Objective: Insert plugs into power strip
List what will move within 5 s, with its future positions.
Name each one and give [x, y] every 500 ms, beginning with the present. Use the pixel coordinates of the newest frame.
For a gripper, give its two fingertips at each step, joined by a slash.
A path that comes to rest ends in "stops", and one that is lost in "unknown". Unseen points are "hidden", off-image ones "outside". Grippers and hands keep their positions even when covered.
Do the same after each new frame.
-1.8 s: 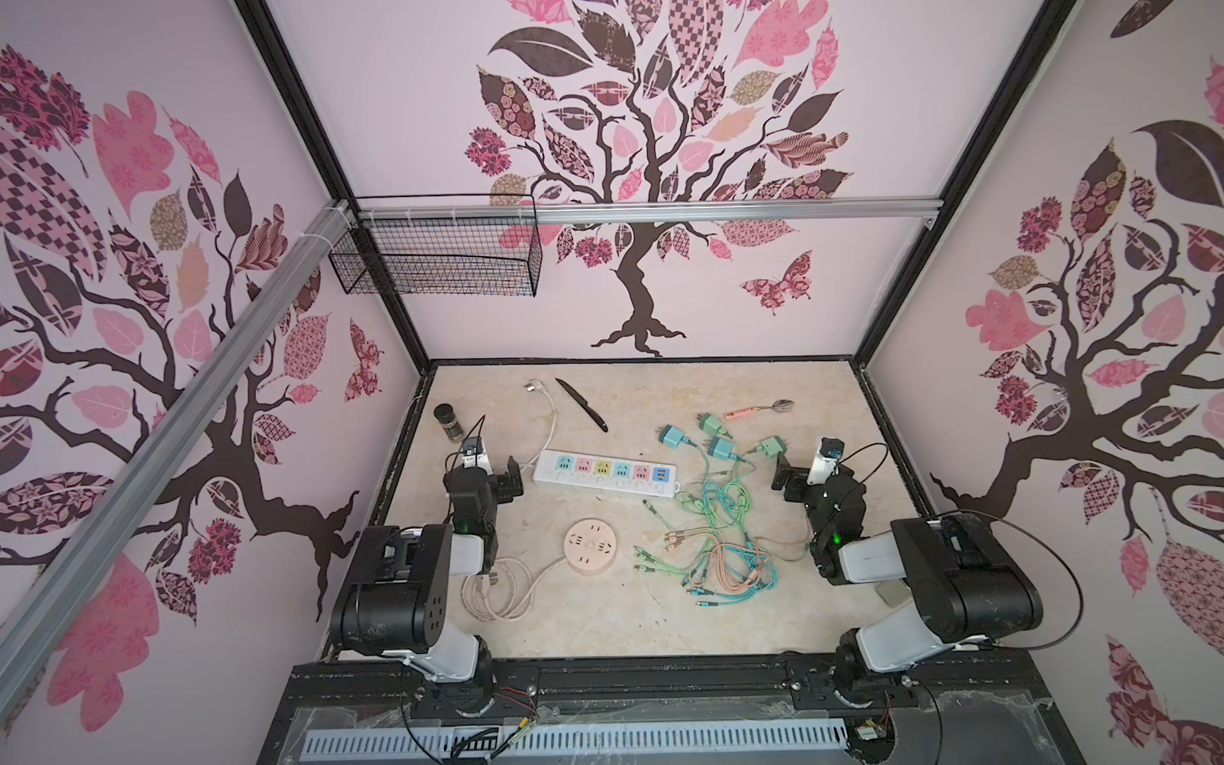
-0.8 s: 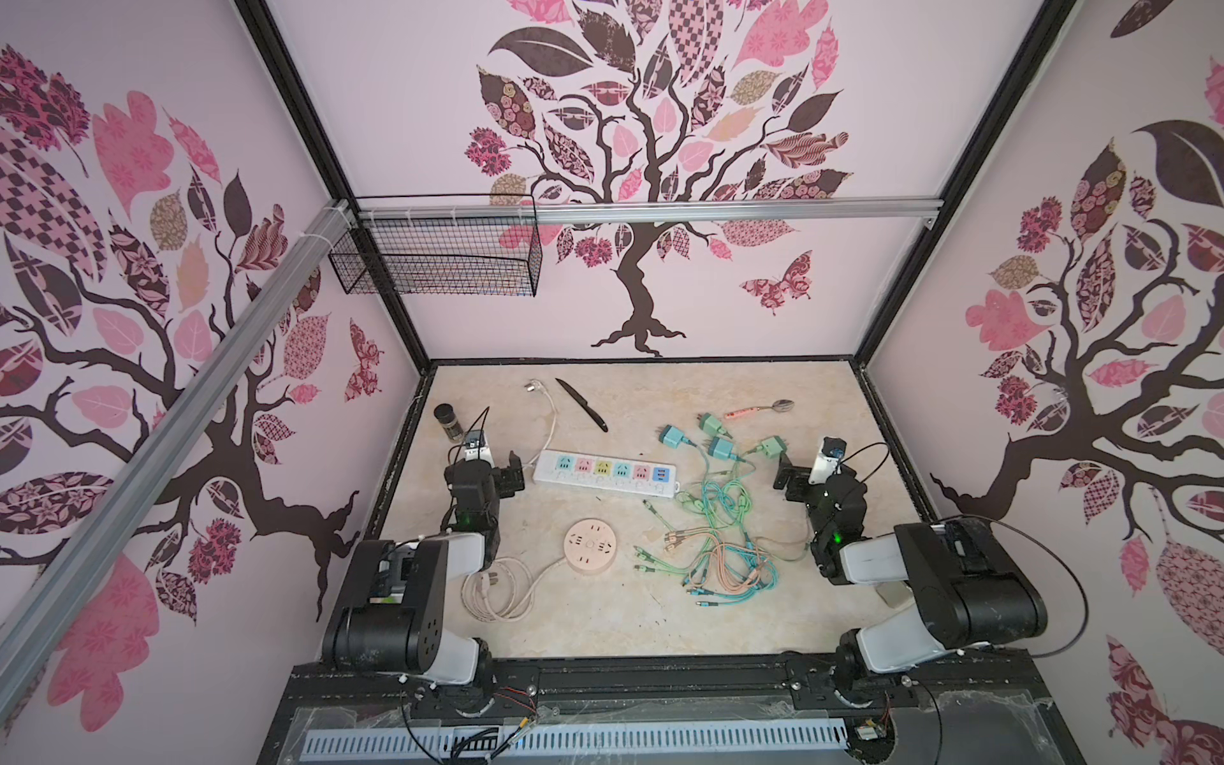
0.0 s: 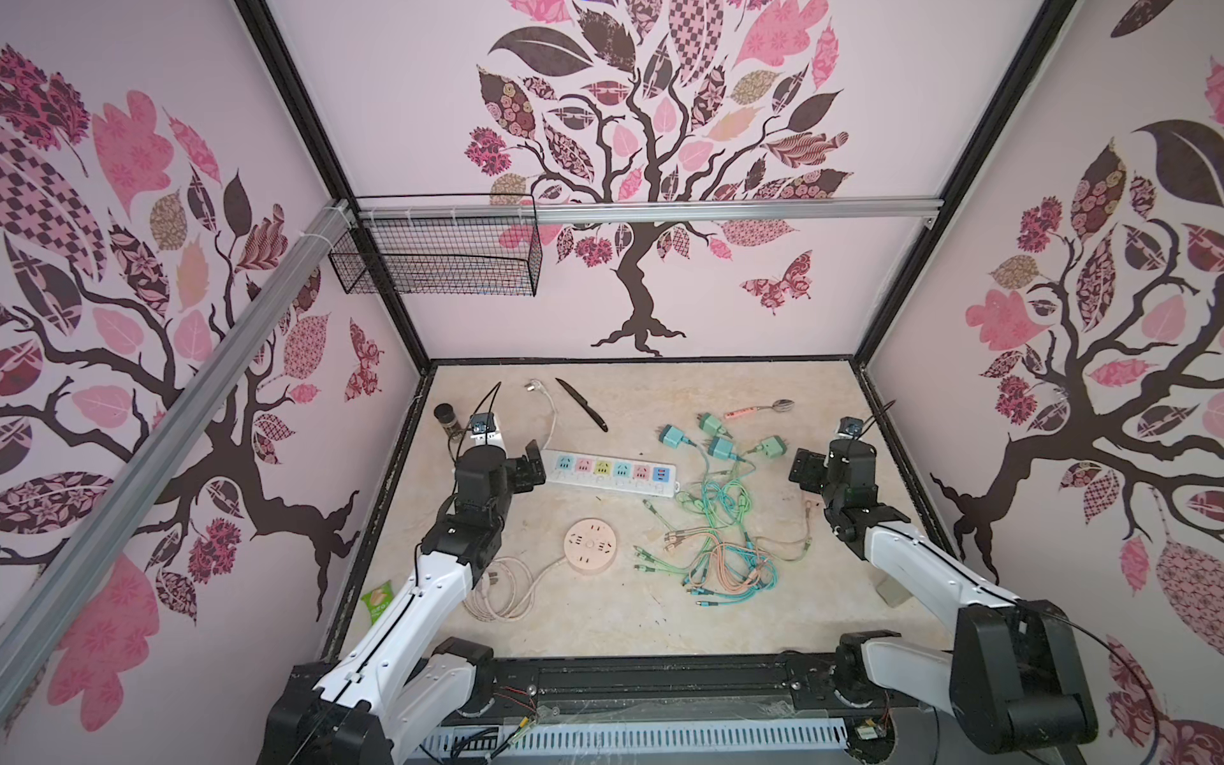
pink charger plug: [809, 499] [809, 499] hidden hidden hidden hidden [794, 465] [763, 443] [724, 456] [685, 470] [659, 478]
robot's left gripper: [485, 450]/[533, 442] [486, 446]/[535, 438] [486, 448]/[535, 442] [487, 449]/[536, 442] [488, 449]/[537, 443] [490, 452]/[539, 445] [511, 446]/[558, 442] [564, 453]/[598, 454] [588, 459]/[611, 459] [615, 479]/[631, 479] [627, 483]/[639, 483]
robot's right gripper: [801, 453]/[847, 465] [800, 476]/[838, 486] [803, 487]/[836, 497] [800, 495]/[826, 503] [801, 492]/[823, 499] [801, 492]/[821, 498] [794, 450]/[814, 455] [752, 440]/[771, 435] [702, 471]/[717, 457] [669, 489]/[682, 467] [651, 503]/[662, 479]

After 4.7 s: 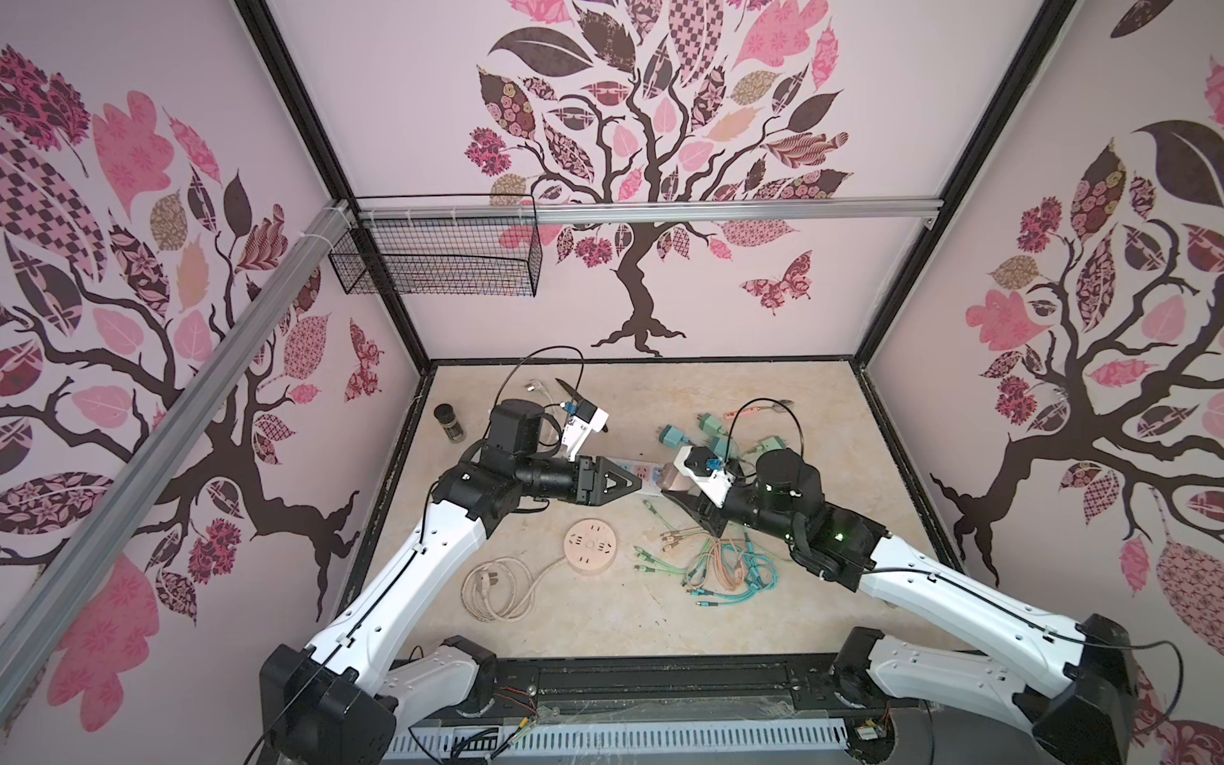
pink charger plug: [673, 474] [650, 480] [633, 476] [627, 474] [622, 472] [624, 472] [632, 466] [629, 446] stops
robot's left gripper: [625, 483]/[639, 484] [628, 486]/[639, 486] [629, 490]/[636, 490] [627, 492]/[635, 493] [628, 497]/[635, 498] [627, 496]/[633, 497] [623, 473]/[631, 474] [620, 452]/[626, 455] stops
robot's right gripper: [662, 492]/[674, 469] [644, 501]/[654, 476] [631, 506]/[641, 481] [629, 508]/[638, 482] [625, 505]/[634, 479] [625, 509]/[642, 469] [675, 496]/[694, 464] [672, 495]/[674, 481] [669, 485]/[664, 472] [659, 471]/[652, 458] [646, 463]/[639, 450]

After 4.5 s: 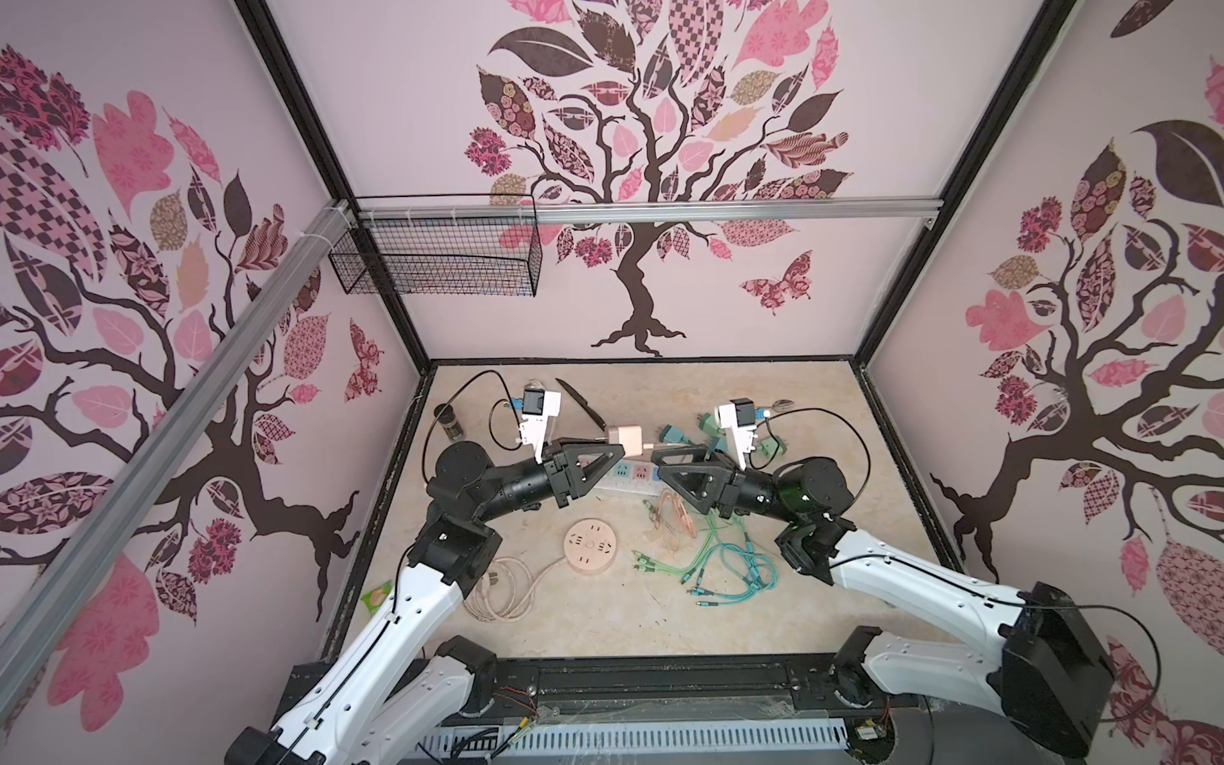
pink charger plug: [627, 440] [629, 440] [630, 440] [631, 440] [631, 441] [630, 446] [634, 438] [635, 419] [623, 374] [585, 321] [583, 405]
robot's left gripper: [619, 447]/[622, 451] [620, 449]/[622, 453] [622, 448]/[625, 453] [625, 450]/[628, 455] [627, 451]/[630, 457] [624, 457]/[629, 462] [618, 472]/[627, 478] [599, 484]/[615, 491] [552, 500]/[575, 494] [540, 507]/[565, 499] [525, 514]/[551, 502]
robot's right gripper: [659, 471]/[652, 458] [646, 463]/[639, 450] [642, 454]/[635, 442] [637, 452]/[631, 442] [634, 452]/[631, 444] [630, 455]/[629, 449] [633, 453]/[633, 447] [635, 434]/[639, 426] [623, 378]/[632, 371] [584, 328]/[593, 320] [582, 408]/[589, 402]

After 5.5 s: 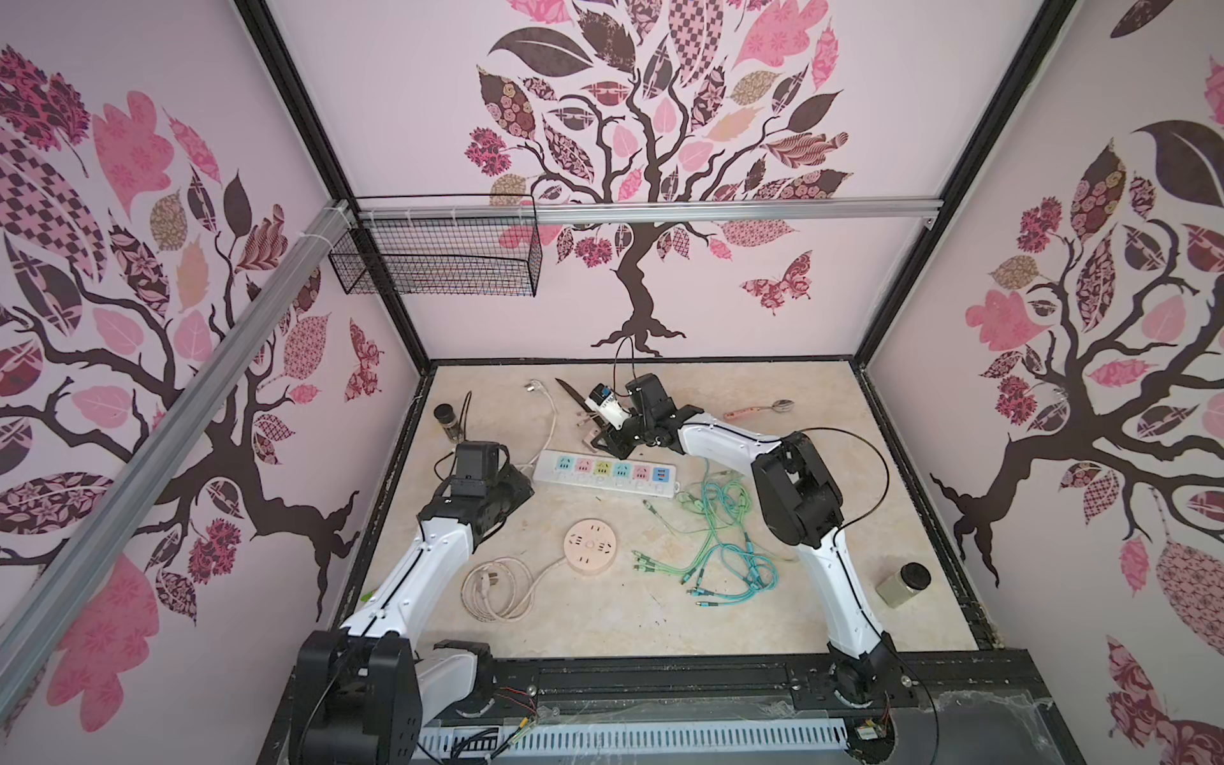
pink charger plug: [587, 430] [580, 431] [574, 431] [572, 425] [575, 434] [576, 443] [576, 448] stops
robot's left gripper: [512, 492]/[527, 479] [521, 468]/[537, 458] [526, 471]/[540, 464] [536, 466]/[546, 461] [547, 467]/[557, 463] stops
robot's right gripper: [592, 442]/[599, 435] [587, 440]/[593, 431] [576, 439]/[581, 428] [572, 432]/[577, 421] [580, 448]/[584, 437] [580, 454]/[583, 443] [582, 455]/[585, 444] [584, 464]/[587, 452] stops

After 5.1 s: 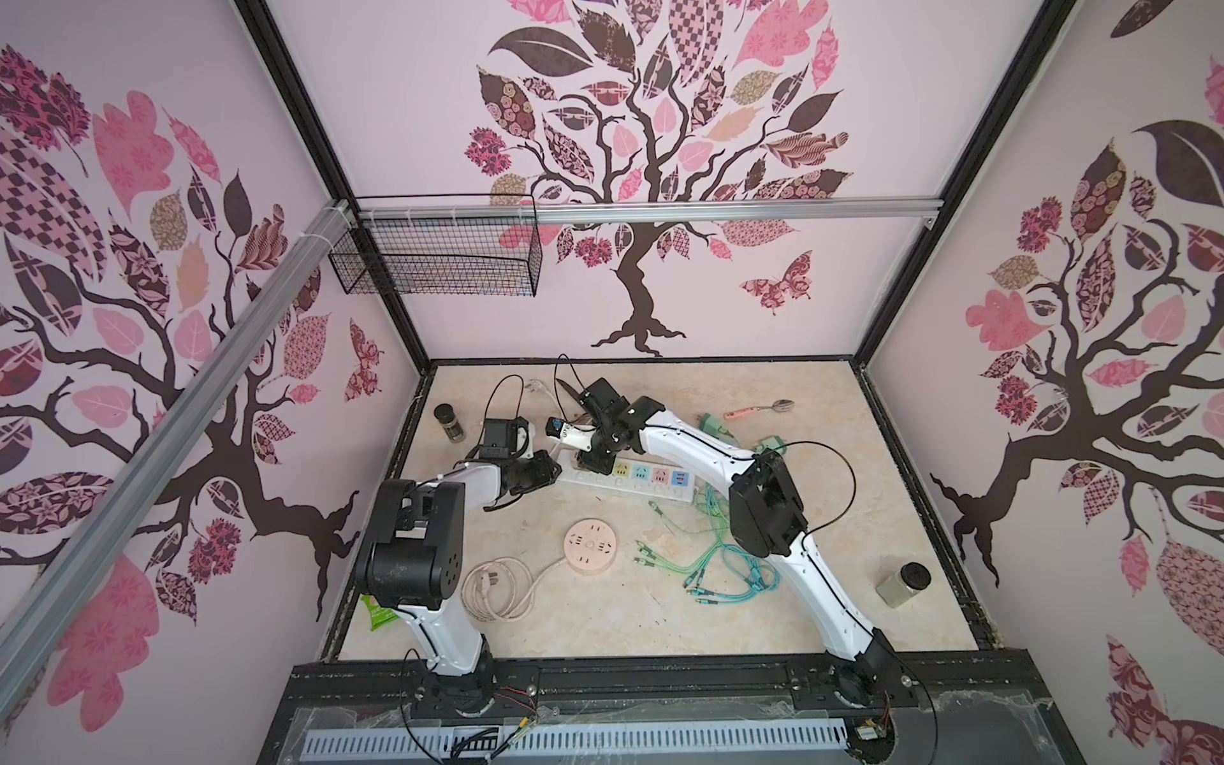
robot's left gripper: [550, 472]/[560, 468] [548, 476]/[558, 471] [543, 470]/[553, 465] [534, 472]/[546, 465] [527, 474]/[543, 464] [520, 472]/[541, 461] [512, 474]/[537, 464] stops
robot's right gripper: [581, 465]/[584, 454] [580, 466]/[584, 455] [580, 466]/[584, 455] [592, 481]/[601, 460] [612, 485]/[626, 459] [646, 469]/[667, 445] [693, 445]/[722, 433] [745, 422]/[777, 427] [746, 438]/[775, 442] [733, 442]/[755, 433] [723, 438]/[741, 425]

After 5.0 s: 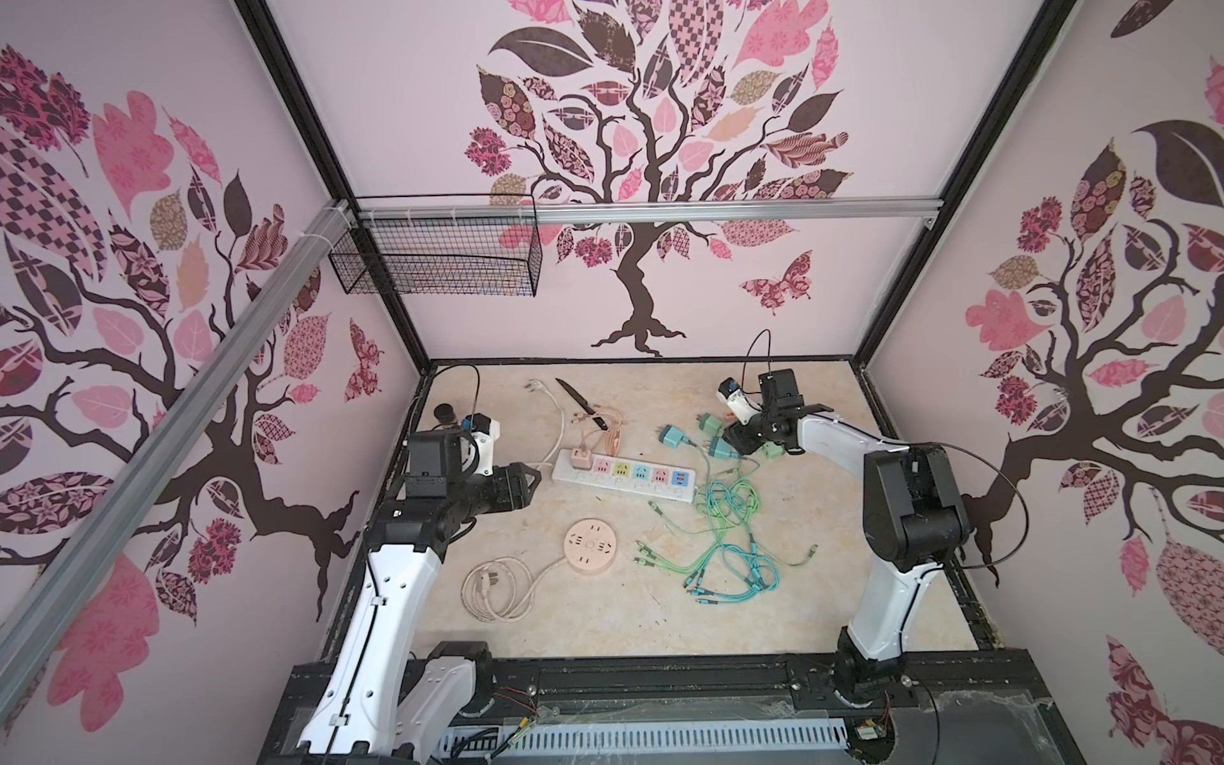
teal charger plug: [721, 448] [721, 448] [721, 448] [721, 448] [721, 448] [721, 446] [724, 441] [727, 432] [725, 423] [715, 423] [701, 432]
robot's left gripper: [509, 480]/[539, 476] [508, 479]/[538, 476] [508, 479]/[538, 476] [508, 479]/[538, 476] [508, 479]/[538, 476] [508, 479]/[538, 476] [511, 479]/[540, 475] [526, 471]/[552, 467] [551, 466]/[577, 464] [564, 460]/[586, 456] [591, 452]/[611, 451]
robot's right gripper: [723, 438]/[740, 424] [721, 452]/[736, 437] [720, 456]/[734, 440] [716, 457]/[731, 440] [717, 456]/[730, 441] [717, 457]/[728, 445] [720, 451]/[732, 441] [720, 444]/[735, 435] [723, 432]/[739, 424] [711, 435]/[726, 424] [694, 447]/[707, 433]

